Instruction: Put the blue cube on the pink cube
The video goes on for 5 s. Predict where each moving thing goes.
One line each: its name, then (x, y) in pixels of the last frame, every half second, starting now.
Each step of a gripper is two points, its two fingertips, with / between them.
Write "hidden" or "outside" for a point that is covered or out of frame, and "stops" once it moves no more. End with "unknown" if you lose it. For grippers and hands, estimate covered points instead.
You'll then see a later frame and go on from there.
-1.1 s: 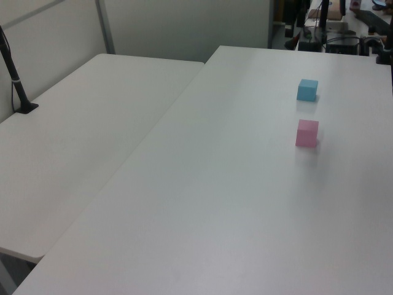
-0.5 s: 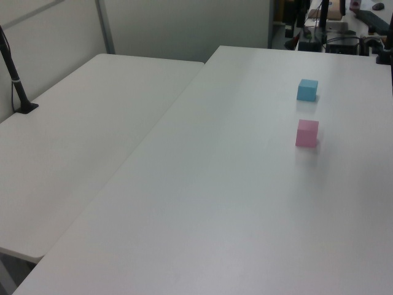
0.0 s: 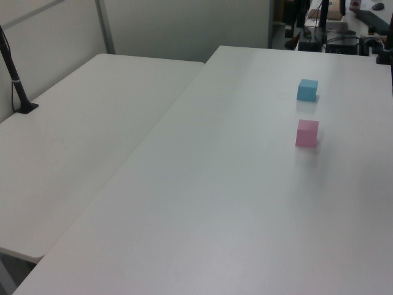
blue cube: (308, 90) (308, 90) (308, 90) (308, 90) (308, 90) (308, 90) (307, 91) (306, 91) (313, 68) (324, 80) (314, 104)
gripper: (300, 28)/(290, 38) (299, 29)/(289, 39) (309, 20)/(300, 31) (332, 15)/(326, 24) (319, 49)/(315, 59) (317, 71)/(313, 81) (314, 82)/(310, 93) (310, 87)/(307, 93) (318, 64)/(317, 70) (329, 76)/(328, 83) (314, 108)/(311, 116)

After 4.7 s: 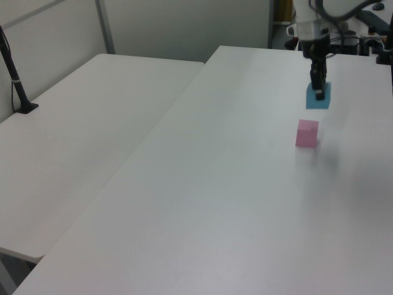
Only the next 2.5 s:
blue cube: (318, 96) (311, 109) (308, 116) stops
gripper: (324, 91)/(322, 99) (312, 110)/(310, 118) (312, 112)/(310, 121) (313, 106)/(308, 120) (315, 67)/(308, 79) (314, 31)/(301, 42)

